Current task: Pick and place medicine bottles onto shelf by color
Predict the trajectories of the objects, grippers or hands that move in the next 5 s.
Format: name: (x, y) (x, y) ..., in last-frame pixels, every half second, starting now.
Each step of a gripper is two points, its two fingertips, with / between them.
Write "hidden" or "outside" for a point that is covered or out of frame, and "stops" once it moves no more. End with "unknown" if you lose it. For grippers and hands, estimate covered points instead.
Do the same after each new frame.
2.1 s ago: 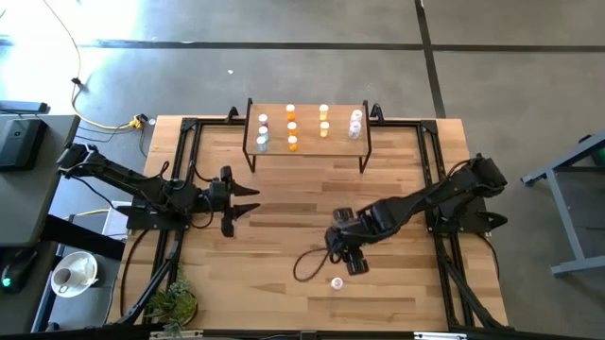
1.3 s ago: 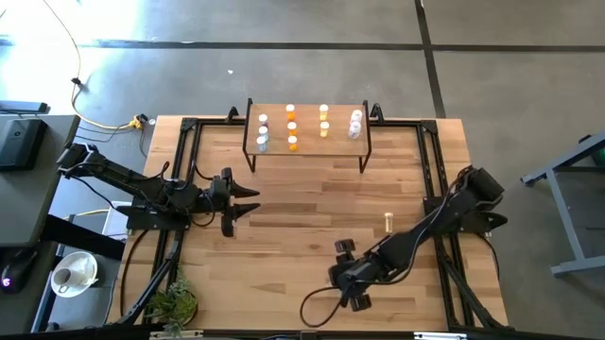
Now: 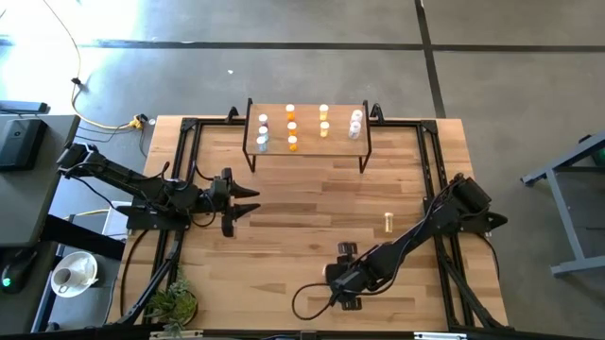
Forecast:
robot's left gripper: (260, 195)/(261, 205) (260, 195)/(261, 205) (260, 195)/(261, 205) (260, 196)/(261, 206) (260, 196)/(261, 206) (260, 200)/(260, 211) (260, 206)/(260, 216) (263, 218)/(263, 227) (276, 229)/(275, 237) (284, 241)/(284, 246) (285, 244)/(286, 248)
robot's right gripper: (336, 285)/(336, 272) (338, 276)/(339, 264) (336, 274)/(337, 265) (334, 276)/(336, 261) (331, 272)/(336, 258) (332, 269)/(334, 261) (317, 267)/(317, 258) (301, 251)/(299, 242) (299, 245)/(296, 237) stops

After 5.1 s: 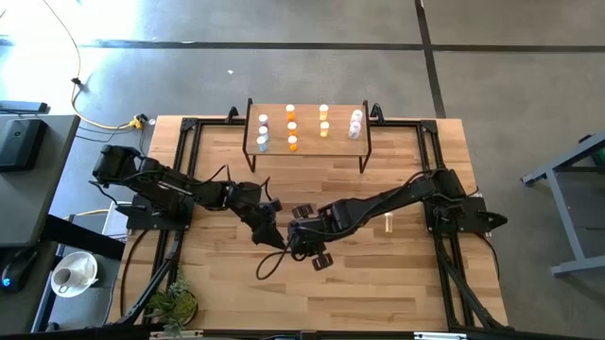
white medicine bottle: (289, 245) hidden hidden hidden hidden hidden hidden (304, 172) (303, 170) (301, 167) (301, 164)
robot's left gripper: (286, 244)/(286, 249) (286, 245)/(286, 249) (286, 244)/(286, 248) (288, 241)/(287, 246) (292, 235)/(290, 241) (303, 211)/(302, 221) (304, 183)/(306, 194) (299, 170)/(303, 180) (299, 167)/(304, 178) (299, 162)/(303, 173) (299, 159)/(303, 169)
robot's right gripper: (302, 246)/(299, 237) (297, 245)/(294, 237) (298, 245)/(295, 236) (302, 243)/(299, 232) (300, 237)/(299, 225) (300, 217)/(298, 205) (299, 186)/(298, 174) (303, 176)/(303, 160) (309, 174)/(307, 159) (304, 173)/(302, 158) (304, 169)/(303, 161)

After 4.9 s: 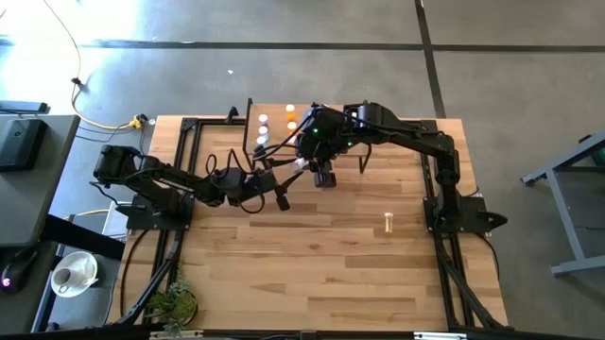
white medicine bottle: (301, 164) (301, 164) (317, 154) hidden hidden hidden hidden hidden hidden hidden (356, 142)
robot's left gripper: (299, 159)/(303, 169) (298, 158)/(304, 171) (291, 154)/(300, 168) (287, 160)/(295, 174) (291, 166)/(298, 181) stops
robot's right gripper: (304, 169)/(303, 160) (304, 169)/(303, 160) (322, 156)/(322, 147) (339, 152)/(340, 145) (355, 149)/(357, 142) (356, 145)/(358, 138) (353, 145)/(356, 136) (356, 145)/(359, 135) (357, 146)/(361, 136) (359, 145)/(363, 135) (362, 155)/(367, 144)

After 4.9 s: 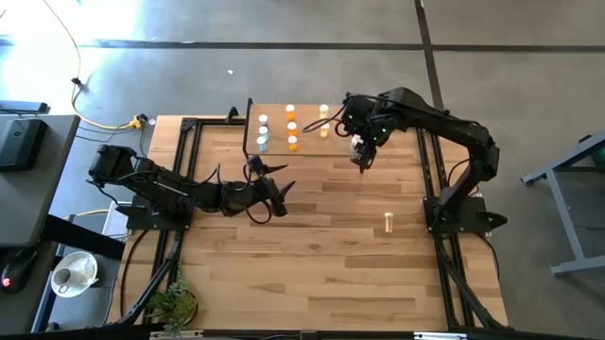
pale yellow medicine bottle: (389, 222) (389, 222) (389, 222) (389, 222) hidden hidden hidden hidden (336, 216) (329, 216) (327, 216)
robot's left gripper: (288, 166)/(295, 181) (287, 177)/(293, 192) (286, 183)/(291, 198) (284, 184)/(290, 199) (284, 184)/(290, 199) (284, 184)/(291, 199) (284, 184)/(291, 199) (291, 193)/(296, 209) (297, 198)/(299, 214) (301, 199)/(302, 215) (311, 205)/(310, 221)
robot's right gripper: (361, 152)/(367, 141) (358, 168)/(364, 157) (356, 179)/(362, 167) (379, 201)/(386, 190) (386, 222)/(396, 216) (385, 227)/(395, 224) (386, 228)/(394, 226) (385, 226)/(389, 225) (347, 224)/(349, 221) (330, 223)/(331, 217) (326, 221)/(327, 214)

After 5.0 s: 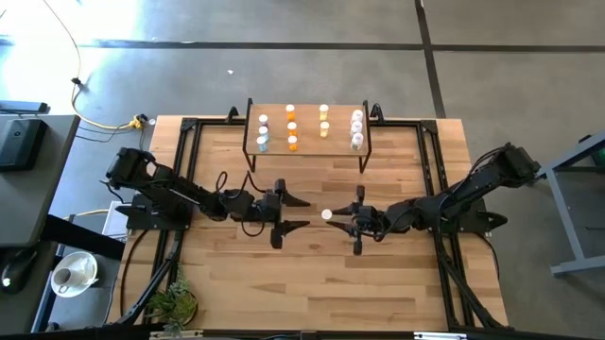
pale yellow medicine bottle: (327, 216) (320, 218) (318, 220) (317, 218) (317, 218) (317, 218) (317, 213) stops
robot's left gripper: (311, 205)/(310, 221) (321, 213)/(320, 229) (321, 212)/(320, 229) (323, 211)/(322, 228) (324, 211)/(324, 225) (324, 214)/(324, 222) (324, 215)/(324, 221) (319, 206)/(320, 212) stops
robot's right gripper: (326, 221)/(327, 214) (318, 223)/(318, 217) (318, 228)/(318, 222) (317, 224)/(317, 218) (318, 227)/(317, 221) (317, 226)/(317, 220) (318, 229)/(318, 216) (324, 213)/(326, 200) (313, 202)/(315, 189) (311, 214)/(312, 201) (313, 213)/(313, 203)

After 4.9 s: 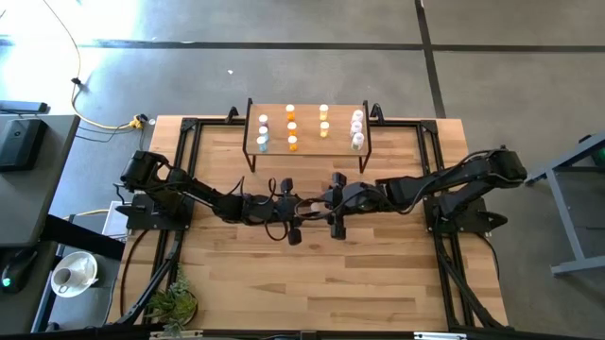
pale yellow medicine bottle: (316, 209) (316, 209) (316, 208) (315, 197) (321, 168) (328, 134) (326, 136) (323, 141) stops
robot's left gripper: (319, 205)/(320, 211) (319, 205)/(320, 211) (318, 201)/(320, 211) (314, 194)/(316, 208) (294, 182)/(298, 196) (280, 184)/(283, 198) (279, 190)/(281, 202) stops
robot's right gripper: (312, 214)/(313, 202) (313, 211)/(313, 205) (313, 210)/(314, 203) (311, 200)/(312, 194) (316, 175)/(317, 169) (324, 134)/(327, 128) (321, 140)/(324, 135) (320, 140)/(324, 136) (321, 139)/(325, 135) (320, 141)/(327, 133) (327, 142)/(333, 134)

